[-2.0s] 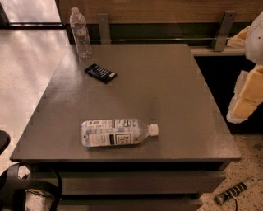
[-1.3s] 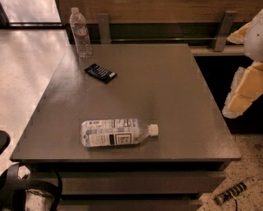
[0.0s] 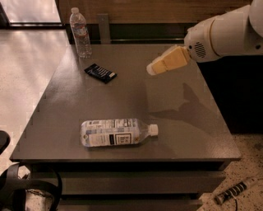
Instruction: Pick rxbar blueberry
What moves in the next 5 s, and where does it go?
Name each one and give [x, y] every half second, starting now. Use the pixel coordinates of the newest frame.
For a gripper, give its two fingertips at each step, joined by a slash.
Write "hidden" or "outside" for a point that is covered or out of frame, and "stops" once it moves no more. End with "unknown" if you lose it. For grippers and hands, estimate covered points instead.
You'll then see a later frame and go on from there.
robot gripper: [150, 70]/[188, 30] [146, 61]/[187, 22] [139, 60]/[179, 22] [117, 62]/[152, 29] [98, 69]/[132, 40] [89, 75]/[124, 50] [88, 77]/[121, 52] [88, 85]/[120, 61] [88, 86]/[119, 63] [90, 83]/[118, 64] [96, 78]/[113, 65]

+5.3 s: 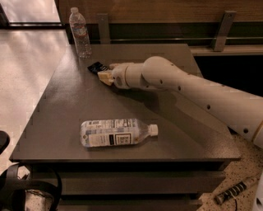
dark blue rxbar snack bar: [103, 71] [103, 71] [103, 71] [103, 71] [103, 71] [103, 71] [103, 71] [103, 71] [103, 71] [103, 68] [105, 59]
robot gripper: [99, 74]/[110, 66] [99, 74]/[110, 66] [99, 74]/[110, 66] [99, 74]/[110, 66] [99, 74]/[110, 66] [99, 74]/[110, 66] [99, 74]/[109, 66] [99, 74]/[109, 66] [99, 74]/[109, 66] [99, 71]/[110, 63] [102, 63]/[112, 55]

